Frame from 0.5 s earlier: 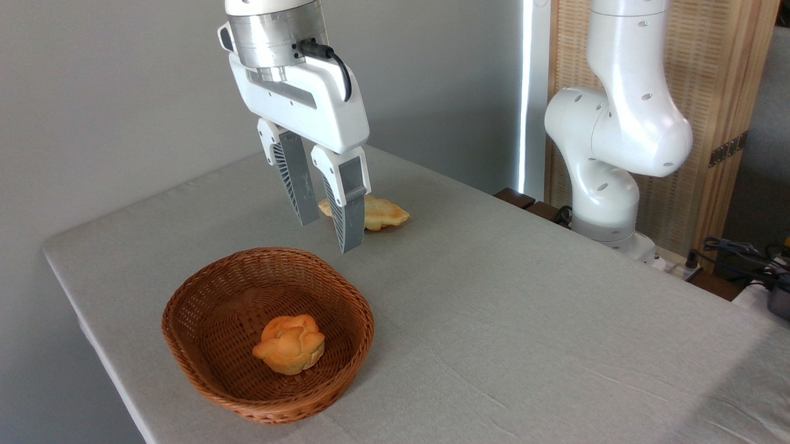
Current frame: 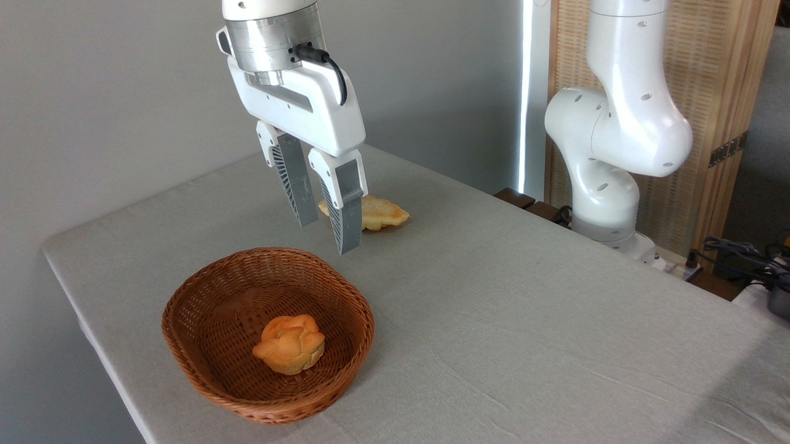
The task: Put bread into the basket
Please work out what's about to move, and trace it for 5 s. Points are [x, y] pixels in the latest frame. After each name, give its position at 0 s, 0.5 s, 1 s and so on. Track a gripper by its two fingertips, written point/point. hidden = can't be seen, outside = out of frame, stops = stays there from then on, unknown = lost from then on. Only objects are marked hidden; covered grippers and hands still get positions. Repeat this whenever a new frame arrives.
white gripper with grey fingers: [349, 250]/[310, 223] [342, 222]/[318, 195] [335, 194]/[327, 167] [363, 195]/[374, 165] [375, 208]/[393, 177] [372, 221]/[390, 190] [369, 229]/[386, 200] [368, 230]/[383, 205] [369, 227]/[381, 207] [367, 227]/[379, 208] [368, 219]/[375, 205]

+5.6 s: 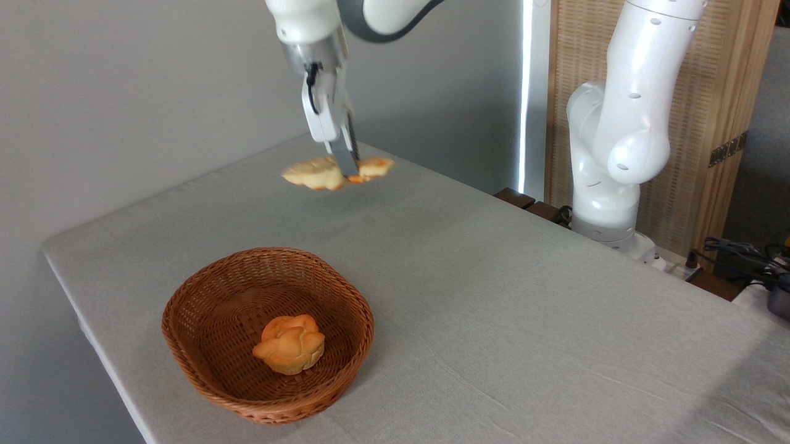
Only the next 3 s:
long pale braided bread: [334, 173] [270, 179] [242, 206] [267, 295] stops
white gripper with grey fingers: [351, 175]/[353, 165] [300, 184]/[293, 169] [275, 210]/[259, 192] [276, 218]/[254, 189] [287, 215]/[259, 183] [332, 222]/[292, 189] [333, 227]/[294, 201]

